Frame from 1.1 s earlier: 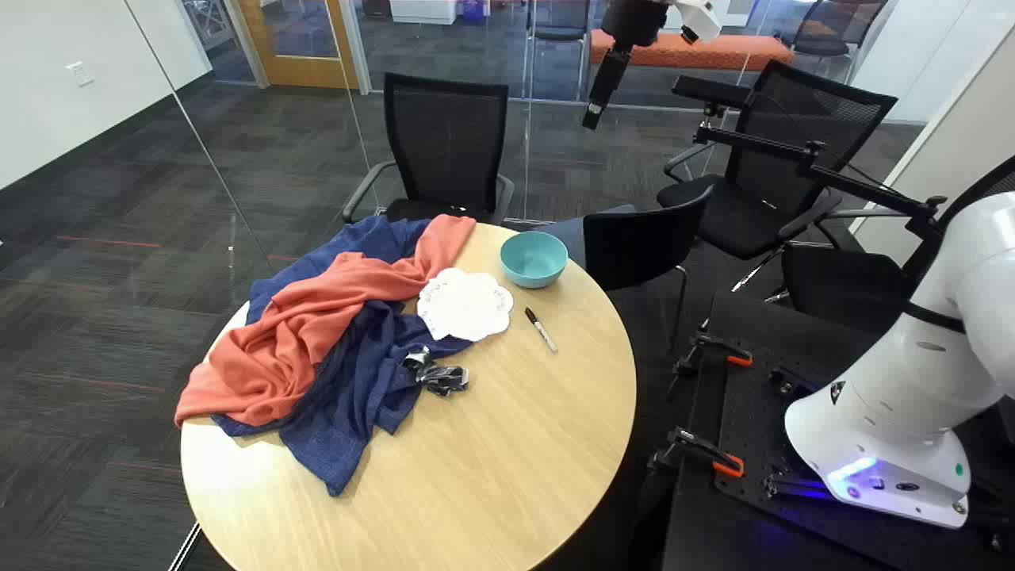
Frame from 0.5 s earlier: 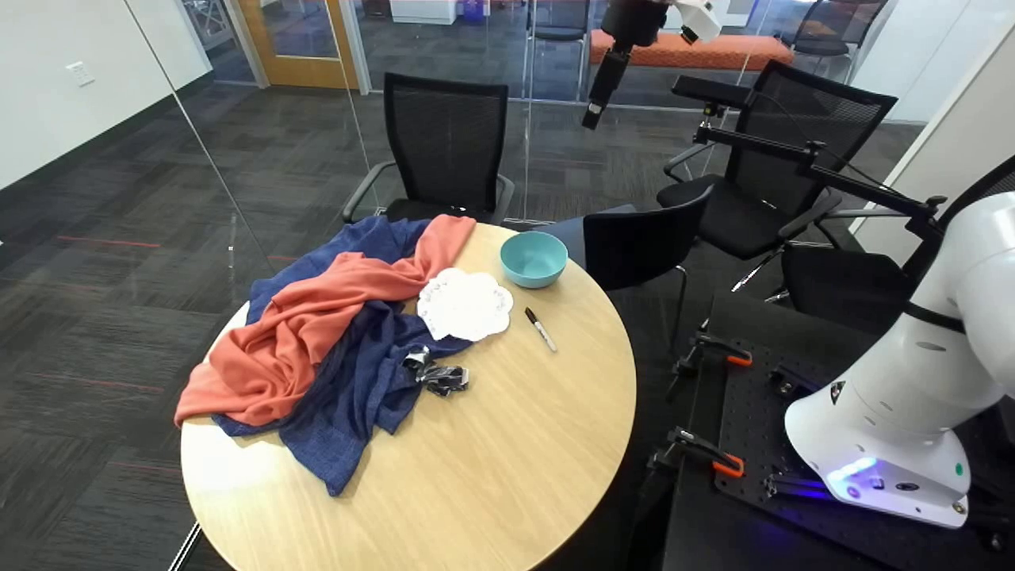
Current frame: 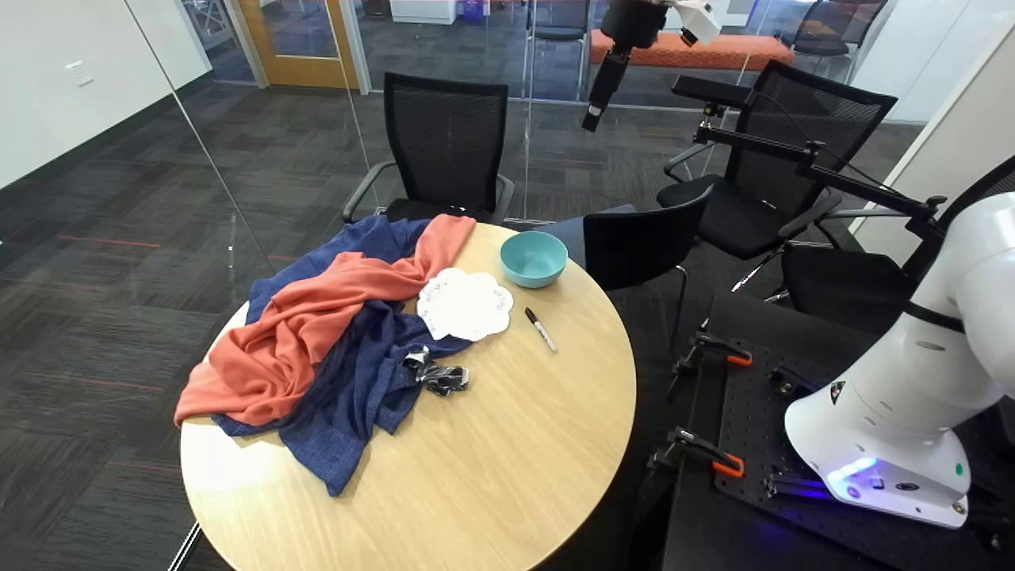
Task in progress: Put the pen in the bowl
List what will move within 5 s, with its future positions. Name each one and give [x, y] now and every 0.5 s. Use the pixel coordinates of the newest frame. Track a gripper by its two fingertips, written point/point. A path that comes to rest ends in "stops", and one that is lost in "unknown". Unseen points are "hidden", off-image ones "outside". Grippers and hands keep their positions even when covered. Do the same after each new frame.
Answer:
gripper: [597, 109]/[588, 128] [598, 146]/[586, 166] [609, 202]/[590, 224] [602, 236]/[579, 258] [584, 269]/[557, 289] [562, 284]/[534, 303] [557, 287]/[530, 306] [561, 287]/[534, 306] [567, 292]/[540, 310] [566, 301]/[537, 318] [562, 307]/[531, 322]

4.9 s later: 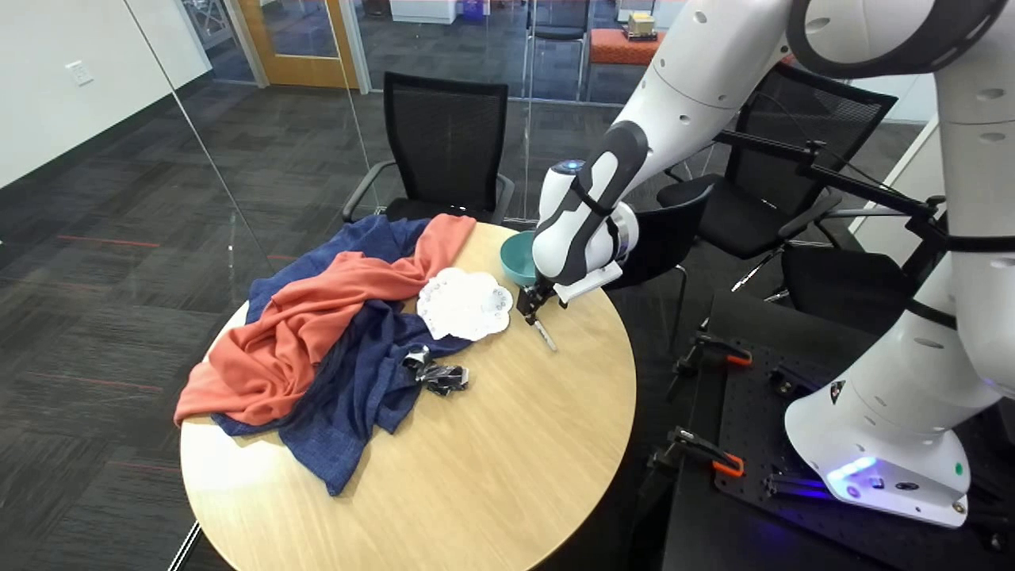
marker pen with black cap: [541, 330] [541, 330] [541, 330] [543, 330] [545, 326] [544, 314] [542, 284] [539, 271] [536, 258] [533, 253] [529, 262]
gripper: [562, 306]/[532, 321] [560, 309]/[529, 324] [561, 312]/[529, 327] [553, 318]/[536, 326] [545, 321]/[541, 323] [542, 308]/[537, 310] [545, 273]/[540, 275] [546, 242]/[541, 243] [540, 234]/[536, 234] [536, 244]/[530, 245] [542, 244]/[517, 247]

